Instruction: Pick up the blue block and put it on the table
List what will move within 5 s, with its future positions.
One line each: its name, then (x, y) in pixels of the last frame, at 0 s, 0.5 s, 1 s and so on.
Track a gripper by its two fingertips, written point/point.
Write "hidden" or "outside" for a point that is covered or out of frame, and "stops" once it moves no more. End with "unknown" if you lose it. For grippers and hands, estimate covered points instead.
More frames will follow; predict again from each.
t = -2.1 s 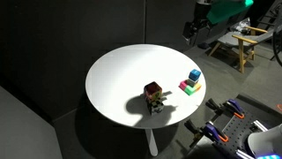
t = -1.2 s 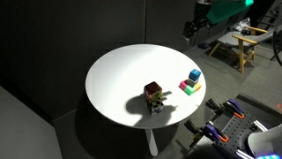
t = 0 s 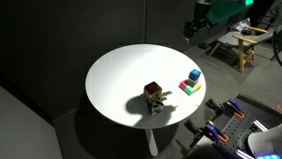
gripper: (206, 36)/(190, 43) (206, 36)/(190, 43) (206, 36)/(190, 43) (206, 36)/(190, 43) (206, 37)/(190, 44) (204, 39)/(190, 45) (205, 43)/(194, 48) (206, 47)/(195, 52) (206, 52)/(197, 57) (206, 53)/(197, 58) (204, 55)/(195, 60)

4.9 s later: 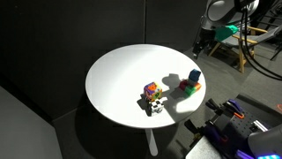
blue block: (195, 75) (195, 75) (195, 75) (195, 75) (195, 75) (195, 76) (194, 75) (193, 74) (190, 73) (185, 77) (181, 81)
gripper: (205, 54)/(196, 59) (203, 59)/(194, 64) (203, 63)/(194, 69) (204, 67)/(196, 72) (204, 70)/(196, 75) (203, 72)/(195, 77) (200, 73)/(195, 77) (199, 71)/(194, 75) (197, 71)/(191, 75) (192, 75)/(186, 79) (188, 80)/(182, 84)

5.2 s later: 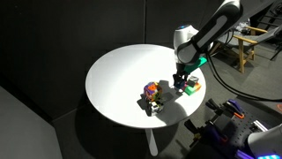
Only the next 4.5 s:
blue block: (179, 83) (174, 84) (173, 86) (173, 88) stops
gripper: (186, 81)/(180, 85) (180, 82)/(175, 86) (178, 83)/(172, 86) (180, 81)/(171, 87) (184, 81)/(174, 87) (190, 79)/(180, 85) (196, 76)/(186, 83) (201, 74)/(191, 81) (207, 73)/(196, 80) (215, 73)/(203, 80)

